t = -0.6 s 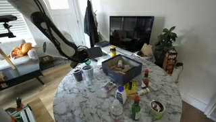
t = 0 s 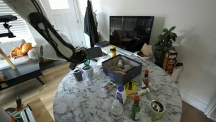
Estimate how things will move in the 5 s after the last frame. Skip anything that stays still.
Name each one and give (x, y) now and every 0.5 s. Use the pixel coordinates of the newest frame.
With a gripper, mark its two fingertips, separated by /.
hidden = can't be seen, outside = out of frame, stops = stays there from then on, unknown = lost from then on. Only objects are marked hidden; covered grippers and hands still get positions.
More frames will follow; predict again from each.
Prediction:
green round lid: (87, 62) (84, 60) (83, 60) (86, 60) (88, 61) (87, 60) (86, 59) (84, 58) (83, 60) (83, 61) (87, 63)
gripper: (88, 58)/(88, 58) (87, 57)/(87, 58) (83, 56)/(83, 56) (87, 55)/(87, 56) (88, 58)/(88, 58) (87, 56)/(87, 56) (87, 54)/(87, 55) (85, 52)/(85, 53) (84, 49)/(84, 49) (82, 58)/(82, 58) (90, 59)/(90, 60)

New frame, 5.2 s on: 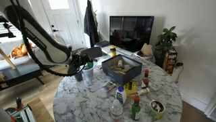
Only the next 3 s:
green round lid: (90, 63) (85, 72) (80, 86) (76, 99) stops
gripper: (92, 60)/(92, 61) (90, 70)/(89, 70) (85, 84)/(84, 84) (81, 100)/(80, 100) (88, 92)/(82, 91) (89, 81)/(80, 79) (83, 76)/(75, 74)

